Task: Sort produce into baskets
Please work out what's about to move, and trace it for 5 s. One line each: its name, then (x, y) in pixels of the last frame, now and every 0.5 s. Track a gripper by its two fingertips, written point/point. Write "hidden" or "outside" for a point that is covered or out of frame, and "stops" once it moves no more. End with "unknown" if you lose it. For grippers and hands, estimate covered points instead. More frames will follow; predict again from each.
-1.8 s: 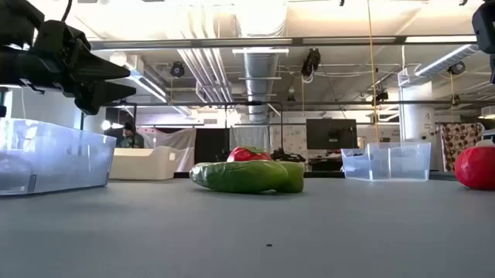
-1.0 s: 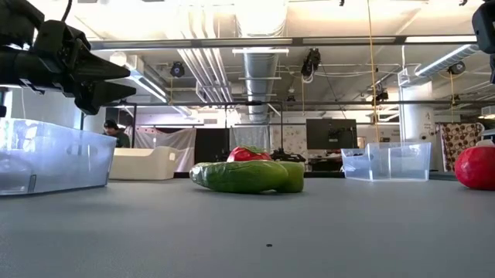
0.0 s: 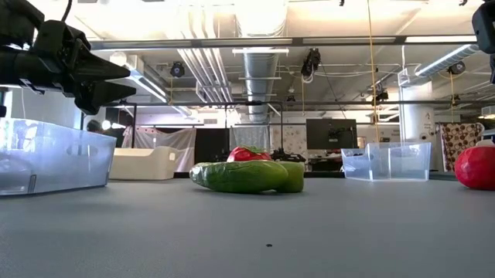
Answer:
robot's right gripper: outside outside outside outside outside outside outside outside outside outside (380, 50)/(379, 56)

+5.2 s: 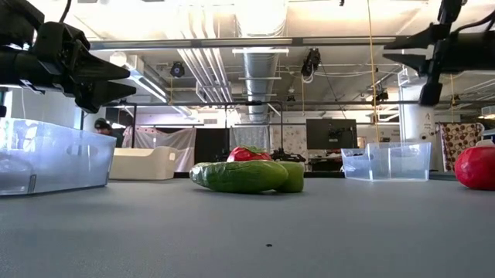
red tomato: (480, 168) (480, 168) (480, 168) (480, 168) (478, 167) (476, 167) (471, 168) (408, 124) (390, 123) (377, 145) (364, 160)
robot's right gripper: (379, 59)/(379, 64) (379, 50)/(378, 56) (383, 75)/(385, 78) (450, 110)/(458, 113) (479, 138)/outside (481, 161)/outside (465, 188)/outside (386, 136)/(414, 140) (369, 119)/(392, 119) (366, 162)/(387, 158) (356, 171)/(376, 166)

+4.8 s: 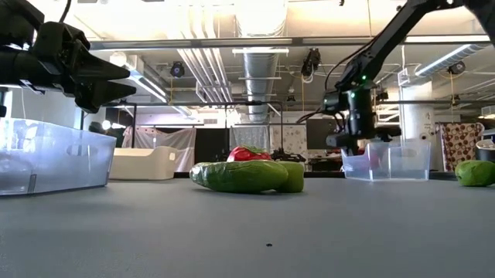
red tomato: hidden hidden hidden hidden hidden hidden hidden hidden hidden (393, 76) (392, 100)
robot's right gripper: (358, 169)/(377, 164) (350, 166)/(373, 161) (339, 124)/(362, 123) (360, 63)/(388, 79) outside outside outside outside outside (394, 84)/(412, 87) (367, 118)/(386, 111)

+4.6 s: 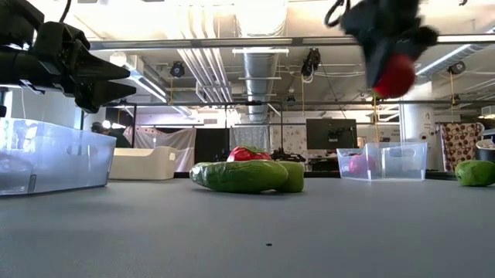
red tomato: (393, 76) (392, 106) (391, 137) (399, 160) (402, 162) (401, 163) (402, 163) (404, 163) (405, 163) (400, 163) (405, 163)
clear plastic basket: (382, 161) (382, 161) (382, 161) (389, 161) stops
robot's left gripper: (135, 90)/(130, 76) (135, 90)/(130, 76) (135, 90)/(129, 76) (135, 90)/(130, 76) (135, 90)/(130, 76) (135, 90)/(129, 76) (135, 90)/(130, 76) (135, 90)/(129, 76) (140, 56)/(135, 84) (141, 8)/(142, 38) outside
robot's right gripper: (371, 89)/(390, 90) (370, 126)/(389, 120) (379, 159)/(396, 151) (384, 162)/(406, 150) (341, 115)/(362, 114) (296, 88)/(312, 104) (261, 106)/(270, 112) (241, 93)/(248, 98) (252, 105)/(254, 109) (246, 156)/(245, 151) (248, 174)/(248, 168)

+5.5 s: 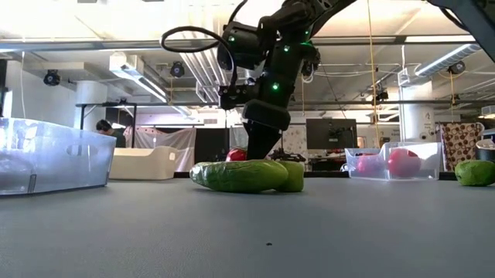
red tomato with green stem: (247, 164) (292, 154) (337, 143) (382, 132) (389, 143) (403, 156) (408, 162) stops
robot's left gripper: outside outside outside (109, 3)/outside (112, 9)/outside (121, 41)/outside (120, 35)/outside (134, 44)/(105, 5) outside outside outside
robot's right gripper: (250, 173)/(251, 168) (258, 132)/(265, 133) (332, 102)/(345, 100) (376, 135)/(395, 132) (380, 145)/(398, 139) (385, 162)/(406, 152) (373, 141)/(395, 133) (333, 94)/(351, 96) (313, 90)/(330, 95) (290, 71)/(308, 82) (290, 71)/(307, 80)

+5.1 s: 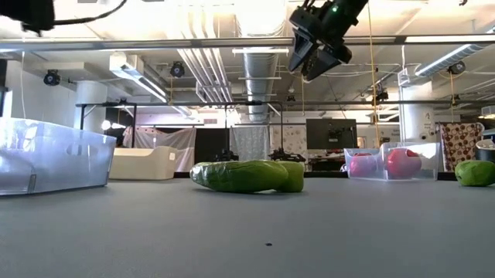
red tomato: hidden hidden hidden hidden hidden hidden hidden hidden hidden (154, 92) (209, 127)
robot's left gripper: outside outside outside outside outside outside outside outside (13, 51)/outside (183, 113)/(180, 105) (233, 166)/(236, 157)
robot's right gripper: (290, 72)/(307, 80) (292, 74)/(309, 80) (293, 75)/(309, 80) (294, 76)/(311, 81) (295, 77)/(311, 81) (297, 80)/(314, 84) (298, 82)/(315, 85) (299, 83)/(315, 86) (283, 65)/(297, 76) (294, 51)/(307, 70) (294, 58)/(308, 72)

